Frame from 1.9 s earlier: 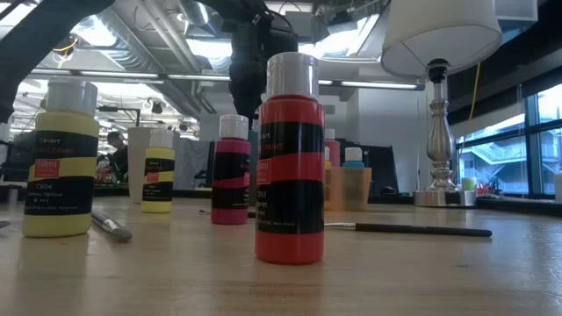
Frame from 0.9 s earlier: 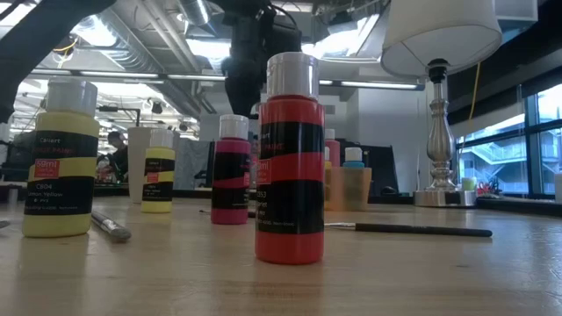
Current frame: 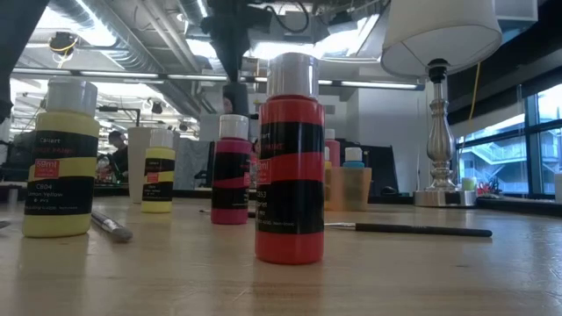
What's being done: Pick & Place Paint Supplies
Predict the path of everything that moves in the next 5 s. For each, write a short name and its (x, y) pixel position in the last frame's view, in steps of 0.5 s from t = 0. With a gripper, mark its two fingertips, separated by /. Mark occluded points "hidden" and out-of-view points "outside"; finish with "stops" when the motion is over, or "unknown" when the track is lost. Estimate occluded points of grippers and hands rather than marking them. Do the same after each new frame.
dark paint bottle: (235, 111) (254, 96) (266, 102) hidden hidden hidden hidden hidden hidden hidden hidden
robot's left gripper: (237, 82)/(235, 81) (253, 53)/(252, 52) (267, 69)/(264, 68) (276, 93)/(272, 92) (275, 127)/(271, 127) stops

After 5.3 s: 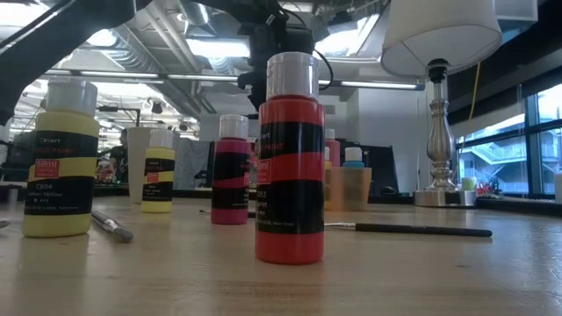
robot's left gripper: (276, 130)/(271, 130) (277, 130)/(272, 129) (275, 130)/(271, 130) (270, 131)/(265, 130) (243, 131)/(240, 129) (242, 55)/(239, 48) outside outside outside outside outside
robot's right gripper: outside outside outside outside outside outside outside outside outside outside/(358, 49) (364, 28)/(358, 89)

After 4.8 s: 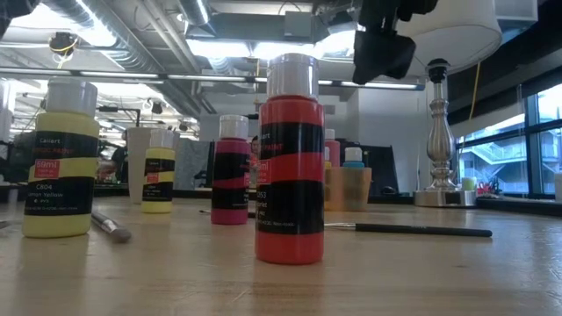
red paint bottle: (291, 163) (291, 163) (291, 163) (291, 163) (291, 163) (291, 163) (281, 163) stops
robot's right gripper: (365, 26)/(359, 83) (371, 83)/(358, 124) (395, 116)/(368, 146) (325, 82)/(313, 114) (342, 153)/(325, 169) (328, 184)/(314, 195) (335, 223)/(321, 224) (326, 222)/(315, 226) (320, 221)/(312, 224) (327, 230)/(317, 232) (324, 231)/(315, 232)

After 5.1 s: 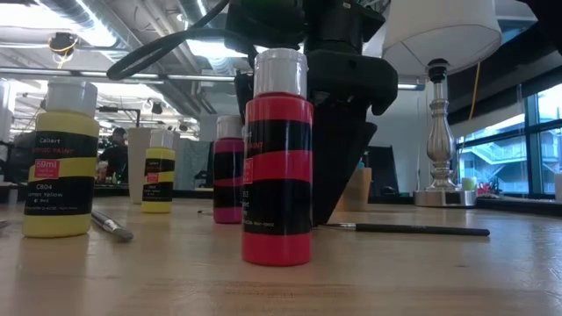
black paintbrush: (404, 229) (404, 229) (404, 229) (404, 229) (404, 229) (409, 228) (421, 224) (416, 172) (400, 88) hidden hidden
robot's right gripper: (324, 231)/(315, 232) (323, 232)/(315, 232) (325, 237)/(314, 231) (321, 238)/(312, 230) (315, 235)/(311, 231) (322, 235)/(321, 234) (333, 237)/(333, 237) (331, 210)/(331, 210) (314, 94)/(314, 94) (329, 19)/(329, 19) outside

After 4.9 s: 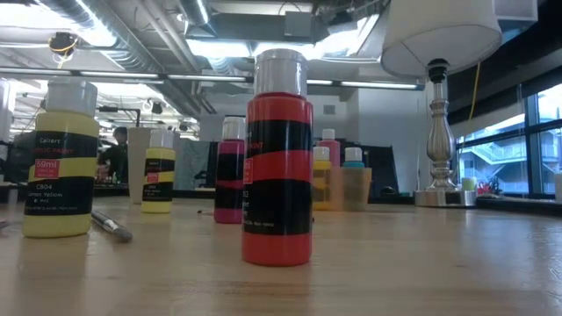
robot's left gripper: outside outside outside outside outside outside outside outside outside outside (130, 36)/(131, 35)

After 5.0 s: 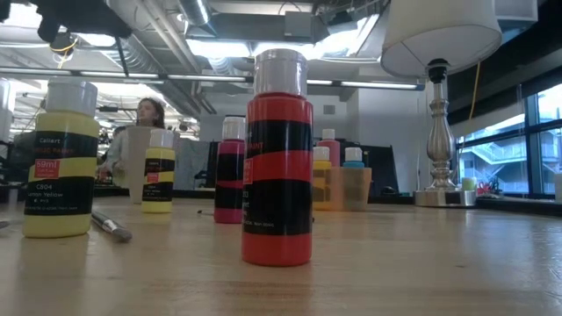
black paintbrush: (117, 35) (138, 54) (161, 67) (158, 81) (156, 103) (152, 133) (148, 158) hidden hidden hidden hidden
robot's left gripper: (130, 36)/(131, 35) (151, 57)/(152, 56) (174, 62)/(174, 61) (170, 83)/(171, 83) (165, 105)/(166, 104) (166, 115)/(167, 115) (166, 116)/(169, 115) (186, 62)/(188, 61) (194, 12)/(194, 4) outside outside

